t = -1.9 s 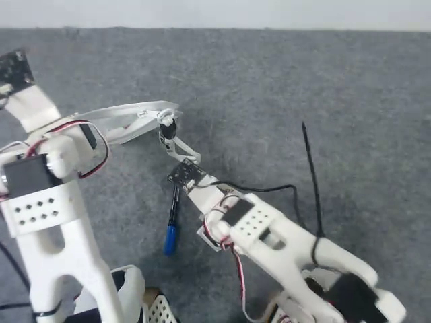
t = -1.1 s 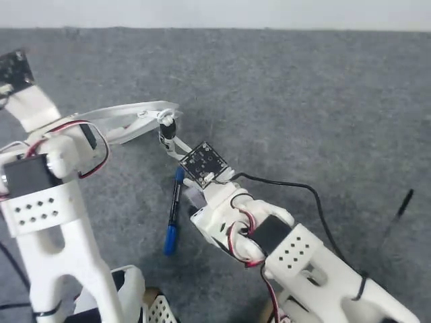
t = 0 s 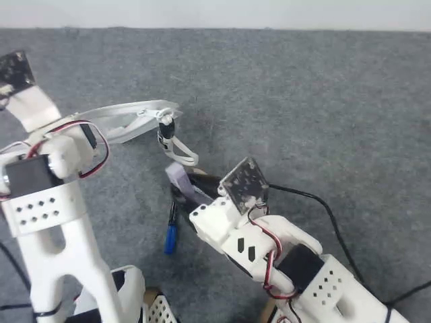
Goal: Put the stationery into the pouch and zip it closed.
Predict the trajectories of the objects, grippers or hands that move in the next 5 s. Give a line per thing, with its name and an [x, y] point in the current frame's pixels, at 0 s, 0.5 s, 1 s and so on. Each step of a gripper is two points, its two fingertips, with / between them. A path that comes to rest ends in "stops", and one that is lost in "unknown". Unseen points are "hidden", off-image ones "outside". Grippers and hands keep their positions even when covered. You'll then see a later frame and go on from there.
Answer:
translucent white zipper pouch: [125, 124] [125, 124] [145, 124] [154, 127] [155, 128] [155, 129] [155, 129] [155, 128] [155, 127] [155, 128] [151, 129]
lavender eraser: [182, 182] [169, 155] [173, 142] [165, 142] [153, 126] [153, 117] [156, 119] [152, 123] [156, 122] [164, 126] [160, 127]
left gripper: [84, 136]/[86, 141] [84, 136]/[86, 141] [108, 130]/[110, 135] [115, 131]/[116, 137] [116, 131]/[117, 137] [116, 131]/[117, 137] [116, 131]/[117, 137] [116, 131]/[117, 137] [117, 131]/[118, 137] [117, 131]/[118, 137] [113, 131]/[115, 137]
right gripper: [172, 187]/[187, 174] [156, 157]/[177, 143] [157, 145]/[182, 131] [150, 145]/[175, 133] [141, 128]/[162, 118] [140, 120]/[163, 109] [143, 124]/[165, 111] [144, 127]/[160, 116] [144, 127]/[161, 112] [148, 134]/[170, 112] [169, 146]/[190, 125]

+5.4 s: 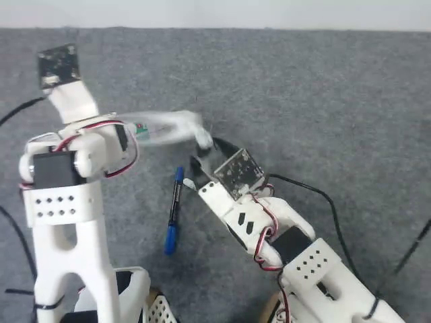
translucent white zipper pouch: [147, 129] [131, 129] [125, 129] [121, 128] [119, 128] [119, 128] [119, 128] [119, 128] [119, 128] [122, 127] [129, 126]
lavender eraser: [155, 128] [147, 127] [143, 128] [138, 126] [136, 126] [136, 126] [136, 126] [136, 126] [136, 126] [138, 125] [145, 124]
pastel blue and peach pen: [220, 200] [220, 200] [220, 200] [220, 200] [220, 205] [225, 219] [230, 228] [237, 236] [221, 222] [204, 214] [191, 200]
left gripper: [108, 131]/[110, 137] [94, 133]/[96, 138] [89, 135]/[92, 139] [86, 136]/[88, 140] [84, 136]/[87, 141] [84, 136]/[87, 141] [84, 136]/[87, 141] [84, 136]/[87, 141] [84, 136]/[87, 141] [87, 135]/[90, 139] [94, 132]/[97, 137]
right gripper: [191, 157]/[213, 138] [205, 178]/[225, 159] [209, 196]/[227, 179] [209, 203]/[226, 187] [211, 208]/[224, 193] [214, 217]/[224, 206] [217, 222]/[225, 214] [219, 227]/[227, 218] [208, 219]/[217, 209] [193, 214]/[204, 203] [179, 200]/[191, 190]

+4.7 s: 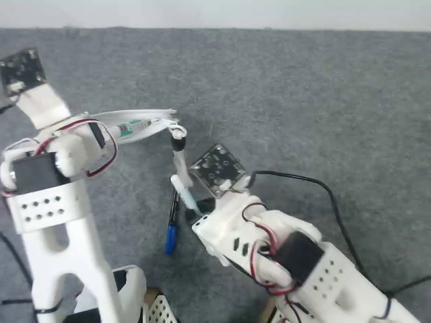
translucent white zipper pouch: [124, 127] [133, 126] [133, 127] [134, 127] [134, 127] [134, 127] [134, 131] [136, 131] [130, 131] [117, 130] [104, 128]
lavender eraser: [140, 125] [149, 124] [149, 125] [149, 126] [149, 126] [150, 127] [152, 128] [152, 131] [146, 130] [134, 128] [121, 124]
pastel blue and peach pen: [198, 212] [186, 192] [168, 160] [160, 143] [155, 131] [149, 123] [143, 133] [144, 133] [139, 132] [129, 130] [118, 128]
left gripper: [90, 134]/[92, 139] [98, 131]/[100, 136] [98, 132]/[101, 137] [99, 133]/[101, 137] [99, 133]/[102, 138] [100, 133]/[102, 138] [100, 133]/[103, 138] [100, 134]/[103, 139] [93, 135]/[96, 140] [82, 137]/[85, 141] [71, 138]/[74, 142]
right gripper: [187, 213]/[199, 202] [174, 192]/[186, 182] [157, 156]/[172, 146] [150, 139]/[164, 130] [146, 127]/[158, 118] [143, 121]/[156, 110] [145, 138]/[164, 114] [145, 150]/[157, 135] [157, 169]/[164, 160] [176, 181]/[184, 171] [194, 187]/[204, 173]

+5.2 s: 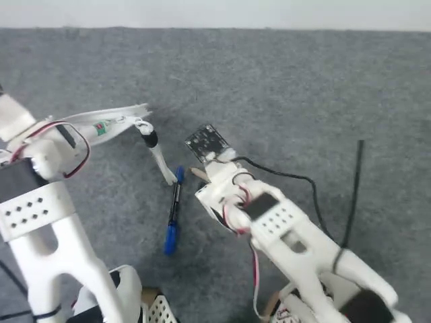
lavender eraser: [116, 123] [116, 123] [116, 123] [116, 123] [116, 123] [116, 123] [117, 123] [118, 122] [120, 121] [123, 121] [125, 121]
beige pen: [228, 190] [228, 190] [228, 190] [226, 194] [229, 205] [232, 214] [232, 219] [229, 217] [232, 215] [223, 201] [206, 179]
left gripper: [67, 138]/[70, 143] [67, 138]/[70, 143] [67, 138]/[70, 143] [67, 138]/[70, 143] [67, 138]/[70, 143] [67, 138]/[70, 143] [68, 138]/[72, 142] [71, 137]/[74, 142] [73, 136]/[77, 141] [76, 136]/[79, 141] [78, 136]/[81, 141]
right gripper: [201, 189]/[211, 174] [205, 190]/[217, 175] [208, 188]/[220, 176] [211, 188]/[222, 179] [216, 199]/[226, 190] [219, 207]/[229, 199] [220, 213]/[229, 206] [218, 212]/[227, 204] [215, 204]/[225, 196] [205, 189]/[216, 180] [191, 173]/[203, 162]

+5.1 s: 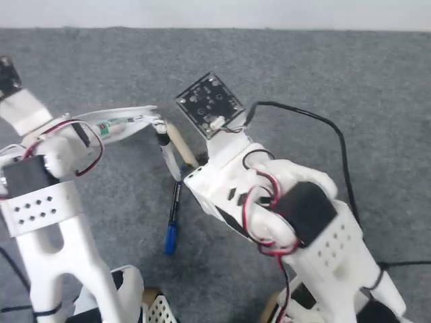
translucent white zipper pouch: [106, 127] [128, 129] [144, 134] [144, 135] [144, 135] [144, 134] [145, 133] [146, 133] [146, 133] [129, 131] [92, 132]
lavender eraser: [125, 121] [137, 119] hidden hidden hidden hidden hidden hidden hidden hidden hidden
pastel blue and peach pen: [120, 128] [134, 130] [146, 135] [147, 135] [147, 135] [147, 134] [146, 134] [147, 134] [145, 135] [133, 135] hidden
beige pen: [203, 175] [196, 148] [190, 132] [163, 109] [159, 108] [166, 104] [157, 117] [154, 133] [149, 135] [137, 133] hidden
left gripper: [78, 136]/[82, 141] [97, 137]/[100, 142] [111, 140]/[113, 146] [111, 141]/[113, 146] [111, 141]/[113, 146] [111, 141]/[113, 146] [111, 141]/[113, 146] [112, 141]/[114, 146] [112, 141]/[114, 146] [96, 141]/[99, 145] [65, 147]/[68, 151]
right gripper: [188, 170]/[201, 158] [180, 146]/[196, 138] [178, 133]/[194, 126] [151, 108]/[167, 101] [149, 105]/[166, 98] [158, 103]/[174, 96] [149, 113]/[164, 108] [155, 119]/[187, 98] [164, 120]/[197, 96] [166, 137]/[181, 125] [160, 168]/[172, 161]

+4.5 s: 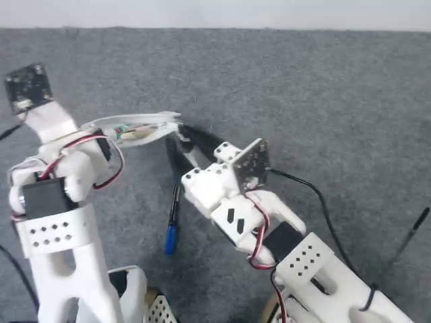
translucent white zipper pouch: [129, 131] [92, 132] [77, 132] [77, 132] [77, 132] [77, 132] [89, 128] [113, 124] [115, 124] [90, 129] [89, 129]
pastel blue and peach pen: [133, 135] hidden hidden hidden hidden hidden hidden hidden [140, 126] hidden hidden
beige pen: [137, 133] hidden hidden hidden hidden hidden hidden hidden [143, 124] hidden hidden
blue and black marker: [174, 211] [174, 211] [174, 211] [174, 211] [185, 205] [198, 200] [208, 207] [211, 213] [218, 213] [220, 216] [220, 217]
left gripper: [96, 141]/[99, 145] [65, 147]/[68, 151] [52, 149]/[56, 153] [52, 150]/[56, 154] [52, 150]/[56, 154] [52, 150]/[56, 154] [63, 144]/[67, 148] [85, 137]/[88, 141] [86, 137]/[89, 142] [65, 145]/[69, 149] [63, 146]/[67, 150]
right gripper: [166, 137]/[181, 125] [160, 168]/[172, 161] [164, 194]/[180, 188] [169, 199]/[186, 196] [178, 193]/[187, 191] [191, 187]/[199, 185] [201, 186]/[209, 185] [200, 186]/[209, 183] [203, 188]/[211, 184] [205, 193]/[213, 189] [205, 194]/[214, 190]

